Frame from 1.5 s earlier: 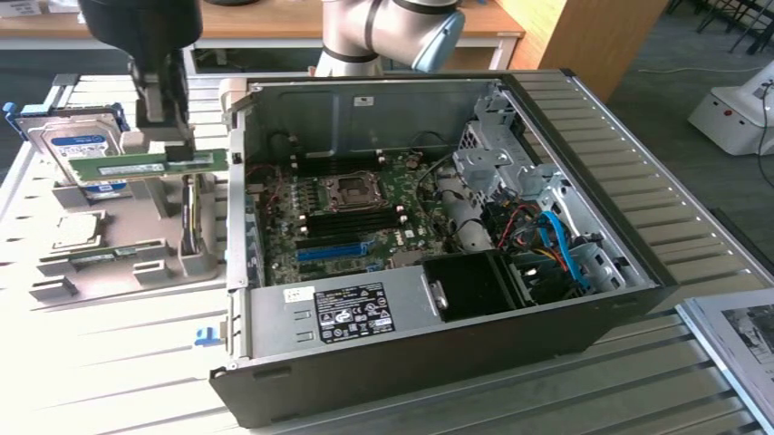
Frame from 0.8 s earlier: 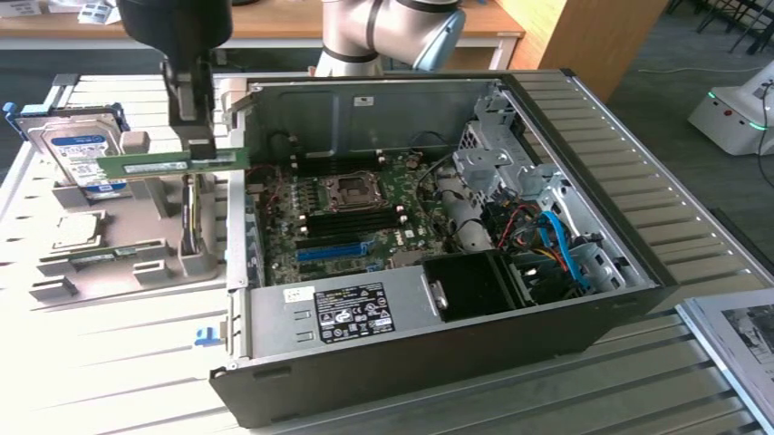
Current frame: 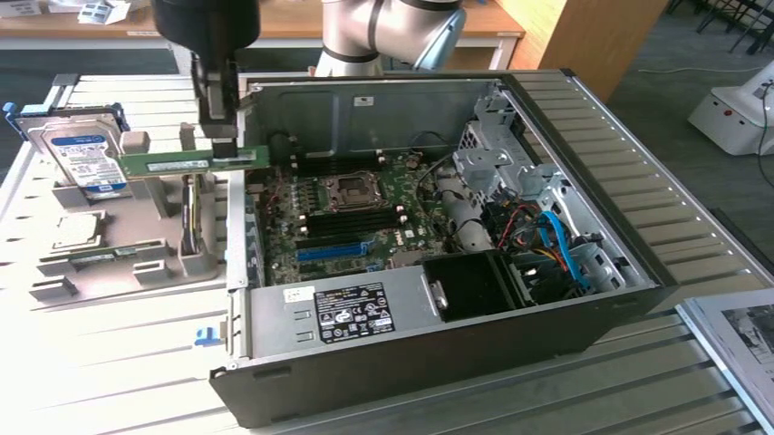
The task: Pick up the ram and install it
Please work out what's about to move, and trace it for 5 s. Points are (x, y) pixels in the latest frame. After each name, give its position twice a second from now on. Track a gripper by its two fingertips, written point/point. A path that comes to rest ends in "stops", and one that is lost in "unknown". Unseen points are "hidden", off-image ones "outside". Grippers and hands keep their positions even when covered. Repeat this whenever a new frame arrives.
green RAM stick: (196, 162) (209, 161) (223, 160) (236, 159) (249, 158) (262, 157) (274, 156) (287, 155) (300, 154) (310, 153) (322, 153)
black robot gripper: (225, 158)/(226, 153) (238, 157)/(239, 152) (251, 156)/(252, 151) (264, 155)/(265, 150) (277, 154)/(278, 149) (290, 153)/(291, 148) (303, 152)/(303, 148) (315, 151)/(316, 147) (329, 151)/(329, 146) (340, 150)/(340, 145) (354, 149)/(354, 144)

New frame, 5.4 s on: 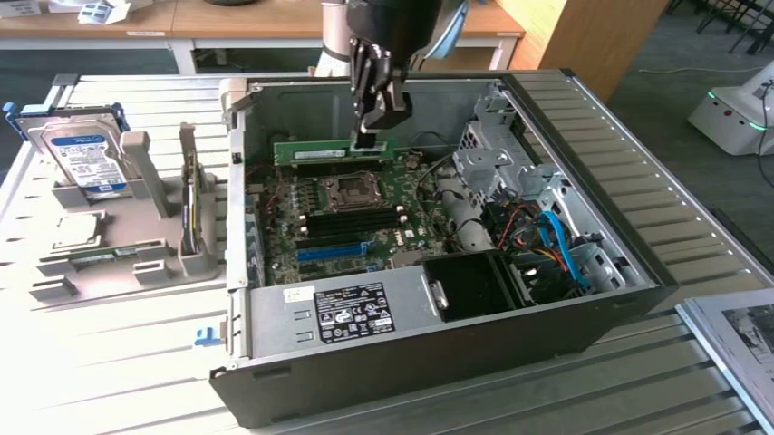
green RAM stick: (333, 152) (343, 152) (350, 152) (356, 151) stops
black robot gripper: (365, 149)/(365, 144) (376, 148)/(375, 143) (382, 147)/(381, 142) (387, 146)/(386, 141) stops

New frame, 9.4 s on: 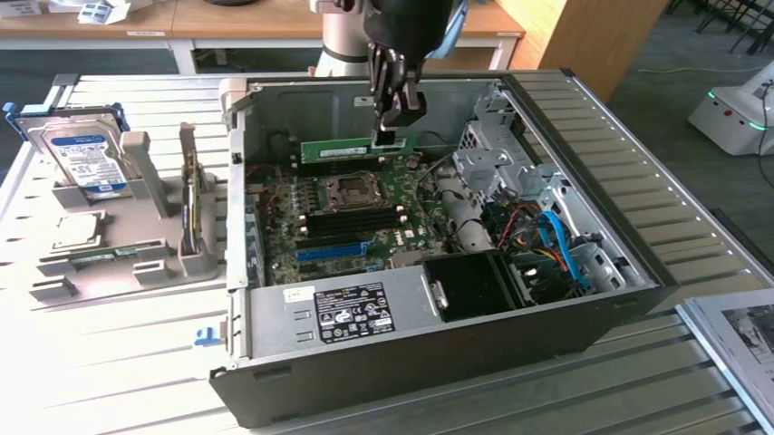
green RAM stick: (357, 150) (356, 152) (356, 153) (356, 155) (356, 157) (355, 160) (355, 164) (354, 167) (354, 170) (354, 173) (354, 176)
black robot gripper: (385, 145)/(383, 140) (384, 147)/(383, 142) (384, 149)/(383, 144) (384, 151)/(383, 146) (383, 153)/(382, 148) (383, 156)/(382, 152) (383, 160)/(381, 155) (382, 164)/(381, 159) (381, 166)/(380, 161) (381, 169)/(380, 165) (381, 172)/(380, 168)

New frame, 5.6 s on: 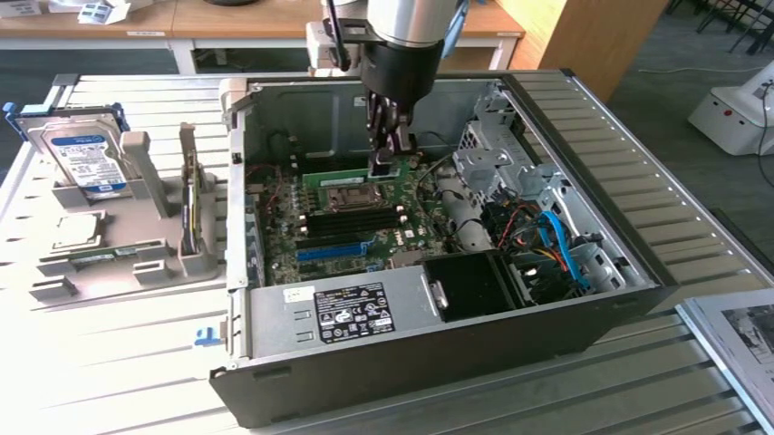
green RAM stick: (354, 180) (354, 182) (354, 184) (354, 187) (354, 190) (354, 194) (354, 196) (354, 199) (354, 201) stops
black robot gripper: (381, 175)/(380, 170) (380, 178)/(379, 173) (380, 180)/(379, 176) (379, 183)/(378, 179) (379, 187)/(377, 182) (379, 190)/(377, 185) (378, 193)/(377, 188) (377, 195)/(376, 191) (377, 198)/(376, 193) stops

